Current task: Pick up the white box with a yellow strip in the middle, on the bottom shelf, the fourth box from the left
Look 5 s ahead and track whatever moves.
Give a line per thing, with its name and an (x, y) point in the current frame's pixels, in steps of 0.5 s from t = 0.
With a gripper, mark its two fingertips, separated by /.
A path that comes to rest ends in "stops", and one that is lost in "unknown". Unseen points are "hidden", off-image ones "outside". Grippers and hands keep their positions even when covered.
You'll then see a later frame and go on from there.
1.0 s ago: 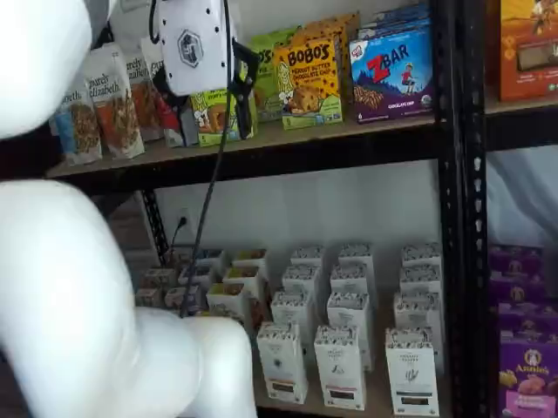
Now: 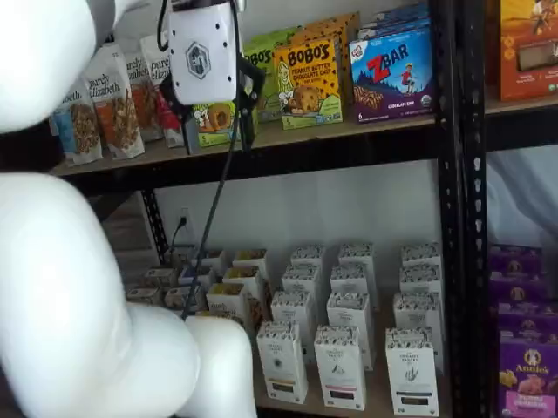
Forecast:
gripper: (195, 141)/(246, 139) (208, 155)/(258, 151) (218, 163)/(267, 159) (220, 180)/(267, 178) (225, 210)/(269, 207) (226, 238)/(268, 236) (227, 255)/(267, 254) (228, 271)/(266, 270) (229, 282)/(265, 283) (228, 292)/(263, 294) (227, 297)/(261, 301)

